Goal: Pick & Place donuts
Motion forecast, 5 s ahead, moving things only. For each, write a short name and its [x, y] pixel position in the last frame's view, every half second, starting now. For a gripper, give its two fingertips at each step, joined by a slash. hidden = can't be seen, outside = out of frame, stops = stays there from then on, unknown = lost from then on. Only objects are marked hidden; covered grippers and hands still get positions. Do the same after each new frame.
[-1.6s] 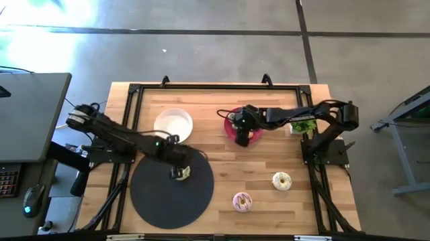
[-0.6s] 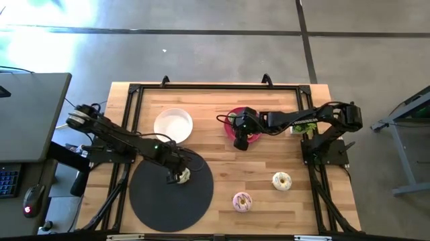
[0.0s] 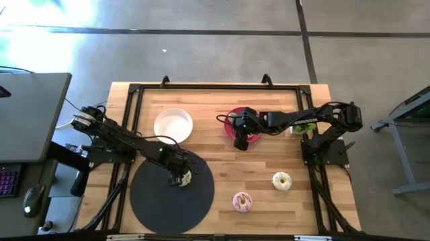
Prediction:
white donut with green drizzle: [183, 177] [181, 156] [180, 134] [179, 120] stops
pink donut with dark drizzle: [242, 202] [242, 202] [242, 202] [242, 202] [242, 202] [242, 202] [241, 204] [241, 204] [235, 201] [214, 166] [192, 133]
robot's left gripper: [182, 166]/[182, 172] [182, 164]/[182, 164] [178, 125]/[178, 125] [179, 114]/[179, 114] [175, 109]/[177, 112] [177, 106]/[180, 111] [181, 106]/[184, 111] [181, 106]/[184, 111] [181, 105]/[184, 110] [179, 100]/[183, 105] [178, 81]/[183, 87]
robot's right gripper: [233, 133]/[234, 127] [232, 133]/[234, 127] [232, 132]/[233, 127] [230, 134]/[232, 128] [228, 156]/[227, 150] [247, 184]/[246, 177] [247, 199]/[246, 192] [244, 198]/[244, 191] [243, 199]/[242, 197] [216, 163]/[216, 162] [200, 127]/[200, 127]

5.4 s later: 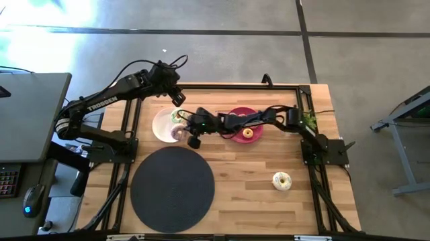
white donut with sprinkles: [282, 181] [282, 181] [282, 181] [282, 181] [282, 181] [282, 181] [282, 181] [281, 181] [261, 171] [218, 145] [190, 127]
robot's left gripper: [176, 83]/[181, 88] [174, 85]/[179, 91] [175, 85]/[179, 91] [175, 85]/[179, 91] [176, 88]/[181, 93] [180, 92]/[184, 97] [184, 99]/[188, 105] [186, 102]/[189, 108] [184, 101]/[187, 107] [179, 104]/[182, 110] [166, 90]/[171, 95]
robot's right gripper: [185, 128]/[185, 128] [180, 126]/[180, 126] [185, 124]/[185, 123] [181, 129]/[182, 123] [200, 130]/[200, 122] [262, 153]/[263, 144] [282, 174]/[284, 166] [283, 181]/[284, 174] [269, 181]/[269, 180] [217, 140]/[217, 139] [183, 124]/[184, 123]

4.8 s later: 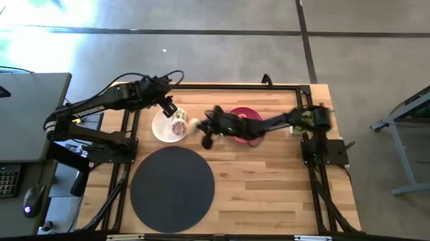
white donut with sprinkles: [196, 126] [177, 128] [169, 128] [169, 127] [169, 126] [168, 125] [168, 124] stops
robot's left gripper: [167, 90]/[172, 96] [164, 92]/[168, 98] [155, 111]/[159, 117] [164, 119]/[168, 124] [165, 123]/[169, 127] [165, 126]/[166, 126] [163, 126]/[163, 126] [161, 125]/[161, 125] [157, 122]/[161, 126] [161, 109]/[165, 115] [151, 97]/[156, 102]
robot's right gripper: [196, 126]/[196, 125] [168, 124]/[168, 124] [172, 124]/[172, 122] [173, 124]/[174, 122] [172, 125]/[173, 122] [170, 128]/[173, 123] [176, 132]/[178, 124] [201, 132]/[202, 125] [220, 119]/[221, 111] [224, 126]/[225, 118] [253, 120]/[254, 114]

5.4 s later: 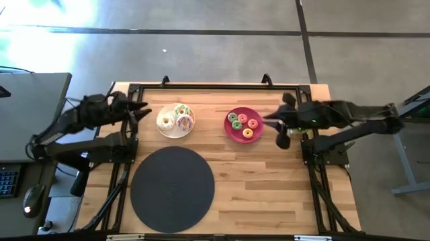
robot's left gripper: [148, 104]/[151, 109] [166, 113]/[167, 119] [171, 120]/[172, 127] [173, 123]/[173, 129] stops
robot's right gripper: [262, 121]/[262, 118] [267, 137]/[267, 134] [269, 142]/[269, 139] stops

